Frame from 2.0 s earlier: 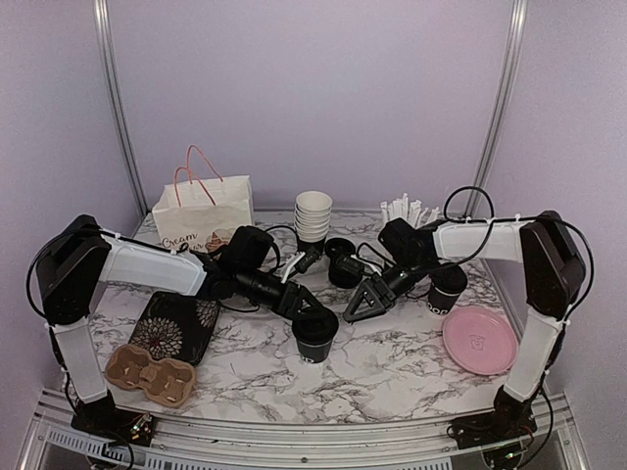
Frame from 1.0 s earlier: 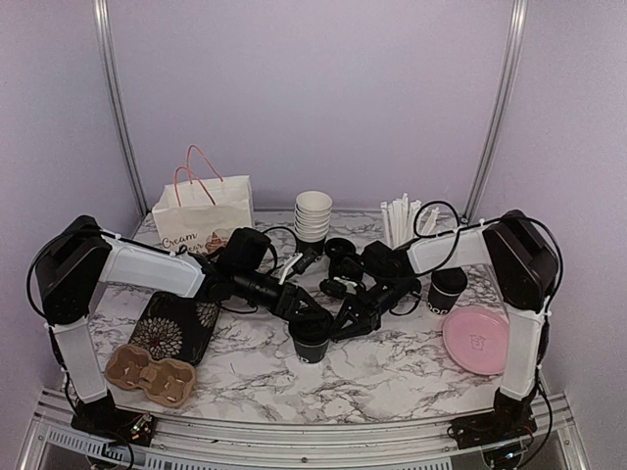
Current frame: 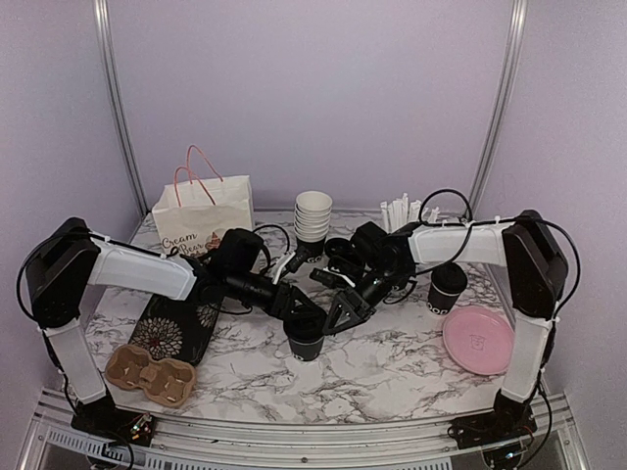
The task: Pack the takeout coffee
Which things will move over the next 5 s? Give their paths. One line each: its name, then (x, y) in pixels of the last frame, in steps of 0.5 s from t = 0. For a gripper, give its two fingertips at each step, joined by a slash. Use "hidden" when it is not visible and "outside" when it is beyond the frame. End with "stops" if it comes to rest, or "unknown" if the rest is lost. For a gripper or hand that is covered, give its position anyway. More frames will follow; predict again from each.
black lidded coffee cup: (305, 334) (307, 332) (305, 331) (298, 333) (297, 335) (300, 334) (302, 336) (301, 335) (299, 327) (307, 322) (317, 320)
robot's left gripper: (308, 312)/(317, 317) (299, 306)/(322, 314) (276, 285)/(305, 296) (238, 296)/(273, 305) (244, 296)/(276, 302) (271, 318)/(297, 324) (280, 320)/(302, 325) (284, 321)/(305, 326) (286, 314)/(305, 318) (274, 297)/(303, 307) (270, 275)/(300, 288)
robot's right gripper: (324, 333)/(330, 333) (327, 329)/(331, 322) (330, 318)/(333, 309) (323, 338)/(326, 329) (329, 338)/(329, 330) (340, 324)/(343, 322) (323, 333)/(326, 333) (321, 333)/(324, 335) (318, 330)/(321, 335) (321, 331)/(325, 327) (331, 316)/(333, 309)

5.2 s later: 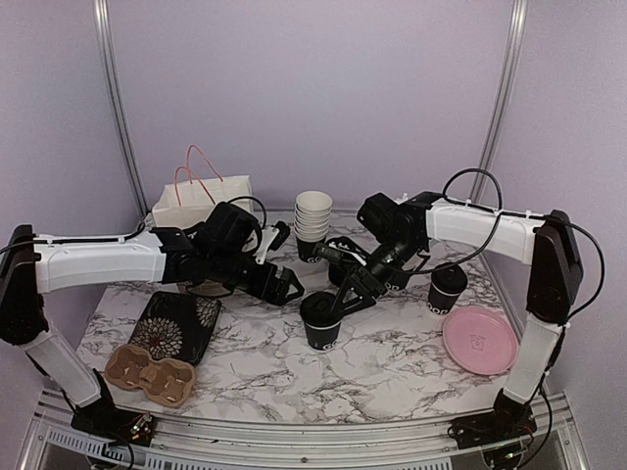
robot's left gripper: (272, 281)/(302, 293) (270, 286)/(300, 298) (250, 241)/(285, 254) (288, 295)/(317, 300) (297, 304)/(320, 306) (306, 305)/(324, 305) (310, 305)/(324, 304) (308, 304)/(327, 305) (287, 258)/(320, 267) (233, 211)/(272, 222) (226, 220)/(266, 231)
robot's right gripper: (334, 316)/(335, 309) (339, 315)/(338, 306) (343, 299)/(348, 285) (346, 315)/(350, 311) (343, 313)/(347, 312) (344, 311)/(346, 312) (344, 315)/(345, 316) (343, 310)/(348, 312) (342, 305)/(347, 291) (318, 323)/(318, 291) (322, 323)/(323, 298)

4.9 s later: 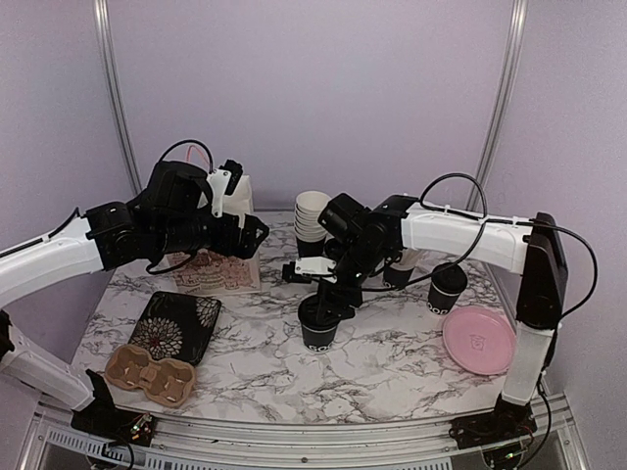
black lidded coffee cup: (318, 323) (386, 310) (424, 302) stops
white paper bag with orange handles: (209, 235) (209, 235) (209, 235) (209, 235) (209, 235) (209, 231) (210, 228) (214, 231) (288, 280) (325, 300) (326, 306)
robot's left gripper: (227, 220)/(267, 231) (215, 214)/(255, 224) (203, 192)/(245, 200) (152, 142)/(195, 144) (129, 164)/(157, 165) (157, 193)/(171, 191) (178, 183)/(178, 182) (196, 155)/(196, 155) (264, 209)/(264, 209) (292, 226)/(293, 225) (236, 210)/(256, 204)
robot's right gripper: (320, 323)/(321, 298) (387, 307)/(393, 283) (423, 298)/(435, 280) (418, 283)/(435, 259) (418, 278)/(427, 253) (415, 277)/(419, 254) (412, 274)/(417, 253) (411, 265)/(415, 245) (409, 264)/(414, 245) (408, 266)/(414, 247) (409, 273)/(414, 253)

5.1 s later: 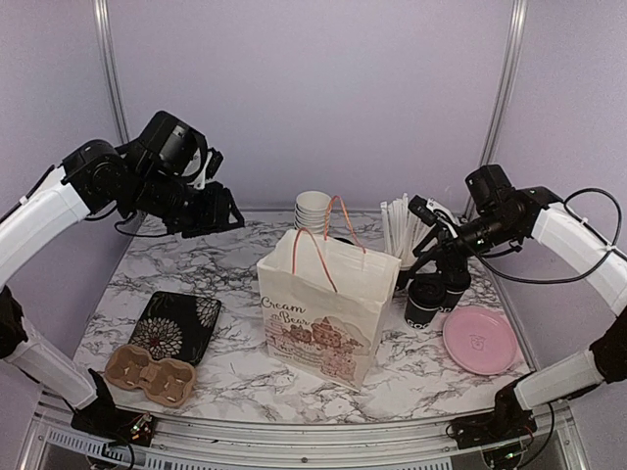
brown cardboard cup carrier: (150, 375) (150, 375) (150, 375) (182, 381) (207, 381) (207, 381) (207, 381) (207, 381) (207, 382) (207, 383) (220, 360)
robot's left gripper: (221, 228)/(242, 225) (158, 333)/(173, 337) (166, 373)/(177, 377) (216, 383)/(230, 388) (227, 355)/(245, 367) (223, 332)/(231, 357) (191, 358)/(193, 385) (203, 365)/(204, 387) (207, 372)/(207, 390) (207, 375)/(207, 390) (216, 364)/(217, 376)
robot's right gripper: (409, 274)/(415, 254) (408, 274)/(413, 254) (408, 276)/(412, 256) (407, 279)/(411, 259) (408, 285)/(412, 265) (409, 284)/(413, 263) (407, 290)/(410, 269) stops

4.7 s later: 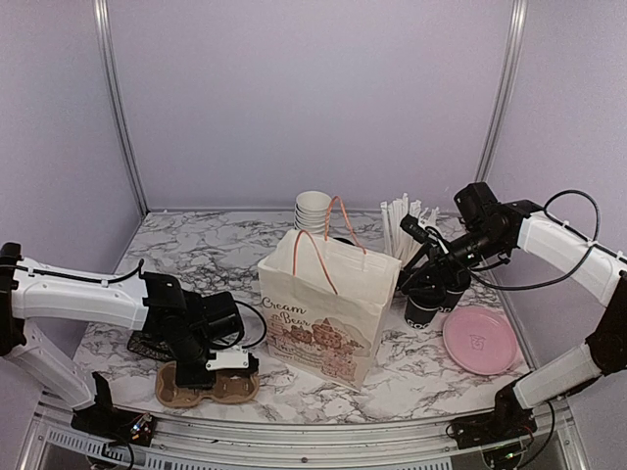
white paper bag with orange handles: (326, 306) (329, 306) (326, 306) (326, 303) (314, 323) (311, 331) (310, 332) (309, 333) (306, 333) (296, 332) (293, 330)
brown cardboard cup carrier: (207, 383) (231, 340) (208, 272) (228, 187) (294, 185) (321, 236) (317, 252) (305, 272) (305, 293) (300, 311) hidden
robot's left gripper: (207, 377)/(207, 388) (229, 334)/(231, 346) (202, 265)/(205, 280) (222, 180)/(227, 198) (284, 172)/(289, 190) (311, 234)/(313, 250) (304, 250)/(306, 265) (292, 264)/(295, 278) (297, 289)/(299, 303) (286, 313)/(288, 327) (285, 320)/(288, 337)
robot's right gripper: (403, 290)/(406, 271) (405, 268)/(409, 248) (365, 255)/(364, 229) (344, 246)/(344, 241) (329, 265)/(328, 262) (328, 264)/(328, 263) (329, 268)/(327, 262) (365, 251)/(359, 235) (390, 239)/(384, 223) (398, 248)/(393, 232) (396, 257)/(391, 242)

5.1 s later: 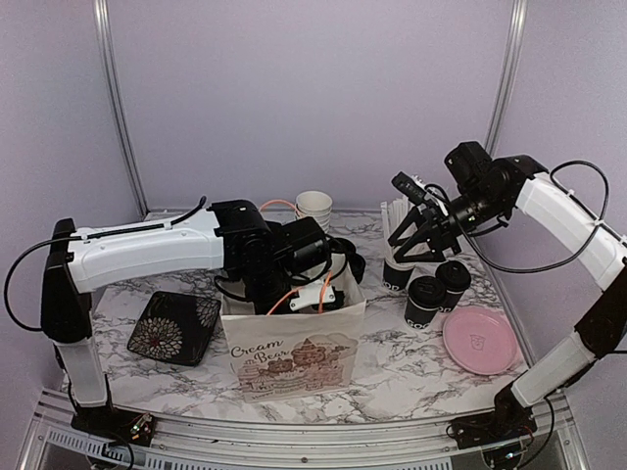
white paper bag with orange handles: (293, 329) (297, 327) (289, 337) (290, 337) (292, 338) (288, 332) (287, 321) (286, 335) (291, 379) (298, 389) (289, 336)
brown cardboard cup carrier: hidden hidden hidden hidden hidden hidden hidden (289, 331) (288, 360) (287, 372) hidden
robot's left gripper: (285, 325)/(289, 341) (288, 319)/(293, 341) (298, 244)/(309, 274) (257, 174)/(291, 217) (205, 227)/(232, 259) (239, 257)/(250, 268) (265, 246)/(265, 246) (255, 288)/(255, 288) (255, 347)/(255, 347) (258, 372)/(258, 372) (231, 253)/(251, 280)
robot's right gripper: (396, 259)/(390, 244) (395, 259)/(390, 244) (394, 259)/(388, 243) (394, 258)/(387, 238) (394, 258)/(387, 238) (394, 258)/(387, 238) (390, 261)/(384, 244) (388, 262)/(382, 246) (383, 273)/(381, 259) (383, 279)/(382, 264) (390, 272)/(389, 252)

